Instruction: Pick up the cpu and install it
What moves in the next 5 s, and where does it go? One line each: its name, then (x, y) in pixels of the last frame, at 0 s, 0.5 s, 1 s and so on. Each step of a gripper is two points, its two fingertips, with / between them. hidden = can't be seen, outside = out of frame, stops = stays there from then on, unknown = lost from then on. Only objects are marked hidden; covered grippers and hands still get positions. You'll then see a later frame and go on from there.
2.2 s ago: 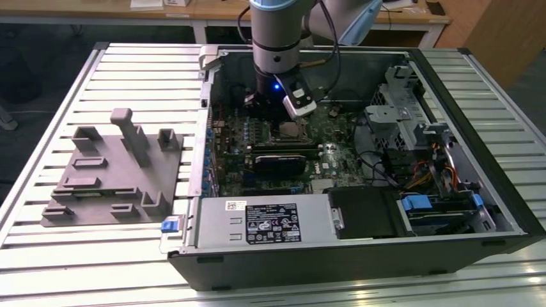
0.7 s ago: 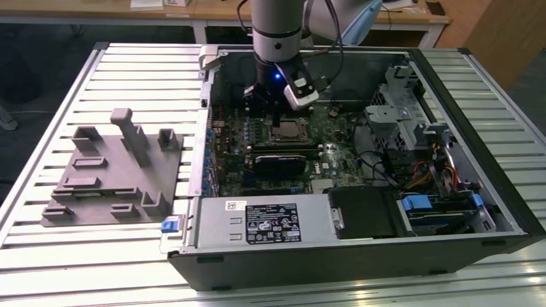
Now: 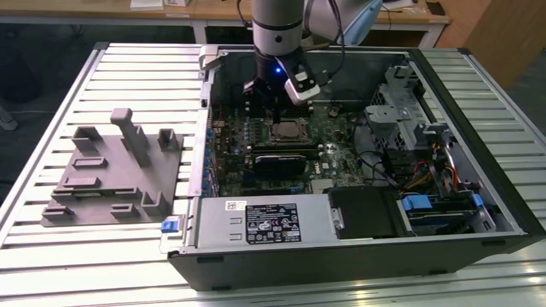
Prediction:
gripper: (276, 124)/(276, 124) (277, 124)/(276, 124) (281, 124)/(281, 124) (288, 124)/(287, 124) stops

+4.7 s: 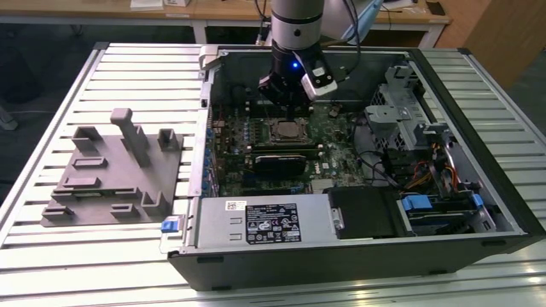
gripper: (290, 121)/(290, 121) (286, 121)/(285, 121) (278, 121)/(277, 121) (270, 121)/(270, 121) (264, 121)/(264, 121) (264, 120)/(263, 120) (264, 119)/(263, 119) (261, 119)/(260, 119) (259, 115)/(259, 115) (258, 110)/(258, 110) (257, 107)/(257, 107)

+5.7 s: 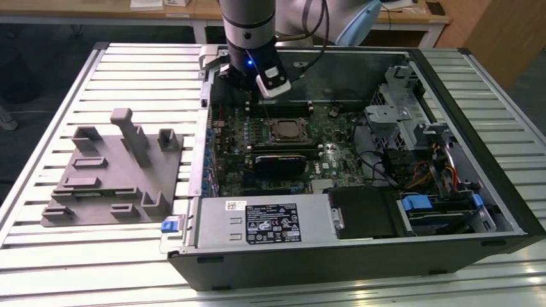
metal CPU socket lever: (265, 110) (270, 110) (274, 111) (279, 111) (283, 112) stops
gripper: (256, 103)/(256, 103) (259, 103)/(259, 103) (267, 103)/(266, 103) (274, 102)/(274, 102) (275, 102)/(275, 102) (276, 103)/(275, 103) (278, 104)/(278, 104) (279, 106)/(278, 106) (280, 109)/(280, 109) (283, 111)/(283, 111) (287, 112)/(286, 112)

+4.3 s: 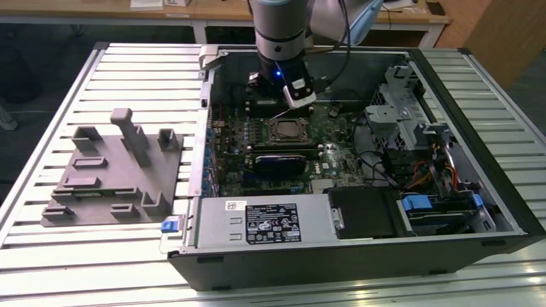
gripper: (281, 110)/(281, 110) (285, 112)/(285, 112) (288, 112)/(287, 112) stops

